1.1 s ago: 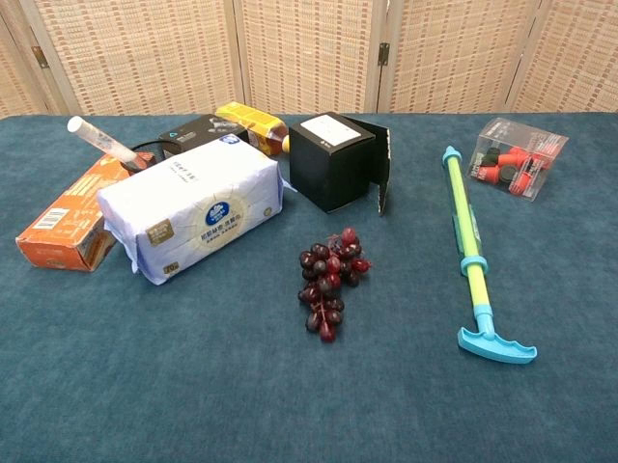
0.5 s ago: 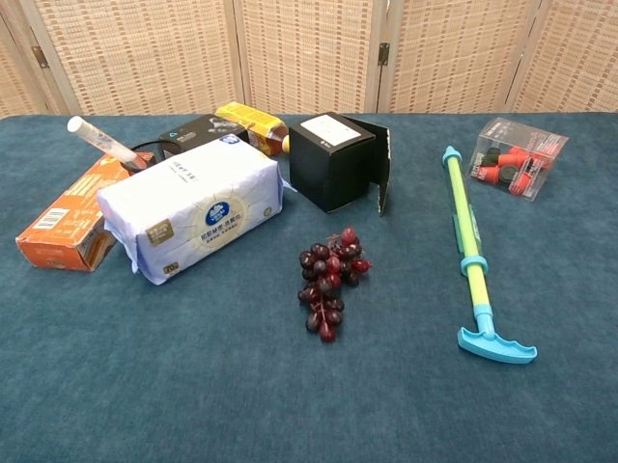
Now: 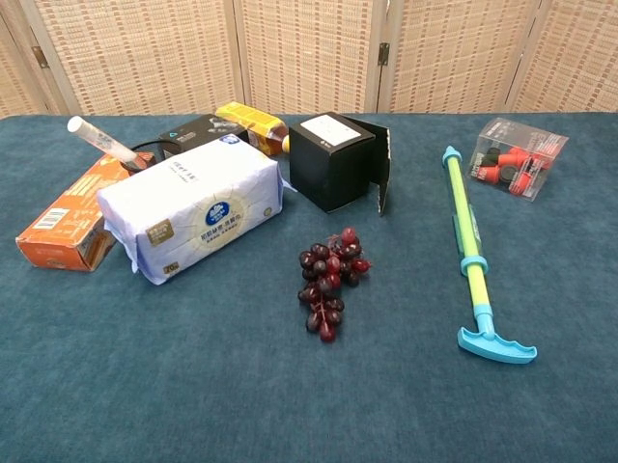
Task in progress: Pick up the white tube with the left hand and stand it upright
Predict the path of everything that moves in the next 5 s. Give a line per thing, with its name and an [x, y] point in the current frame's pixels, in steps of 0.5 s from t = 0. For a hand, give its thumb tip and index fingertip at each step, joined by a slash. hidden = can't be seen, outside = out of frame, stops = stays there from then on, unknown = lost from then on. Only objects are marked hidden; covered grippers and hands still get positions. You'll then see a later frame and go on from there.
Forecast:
translucent tube with white cap: [126, 154] [126, 154] [126, 154] [126, 154] [124, 153] [124, 153] [125, 153] [125, 141] [117, 111] [109, 73] [104, 64]
left robot hand: outside outside [67, 176]/[73, 137] [117, 169]/[120, 134] [118, 159]/[119, 139] [118, 161]/[119, 138] [120, 157]/[122, 138] [121, 144]/[117, 125] [112, 109]/[101, 91] [99, 57]/[87, 39] [92, 44]/[82, 23]

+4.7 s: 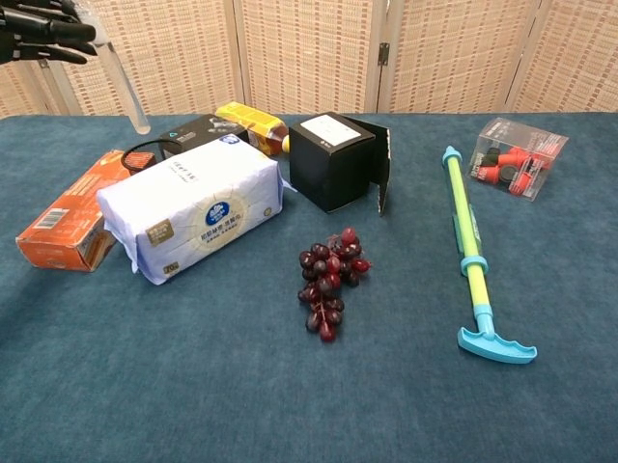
translucent tube with white cap: [108, 57] [101, 69] [115, 58] [107, 53] [93, 51] [99, 46] [91, 46] [99, 47] [104, 60] [112, 84] [130, 120]
left robot hand: [95, 34]/[82, 14] [91, 50]/[82, 29] [93, 25]/[88, 11] [87, 23]/[82, 8] [79, 28]/[72, 10] [80, 14]/[76, 0] [80, 24]/[72, 6] [82, 18]/[76, 4] [89, 35]/[82, 17] [106, 75]/[95, 53] [128, 117]/[117, 92]

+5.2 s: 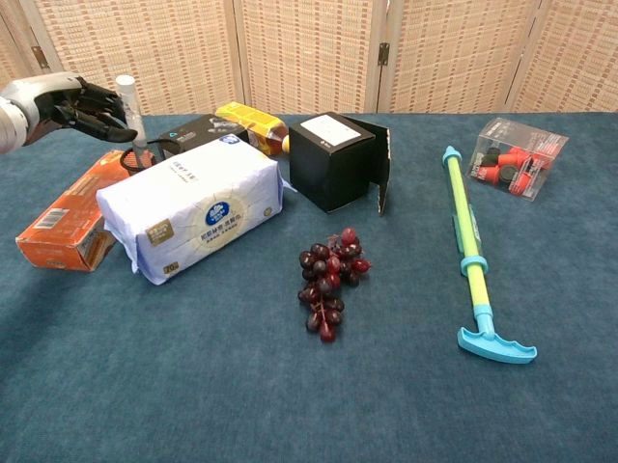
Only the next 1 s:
translucent tube with white cap: [138, 136] [170, 150] [169, 151]
left robot hand: [136, 134]/[127, 107] [92, 115]/[88, 60] outside

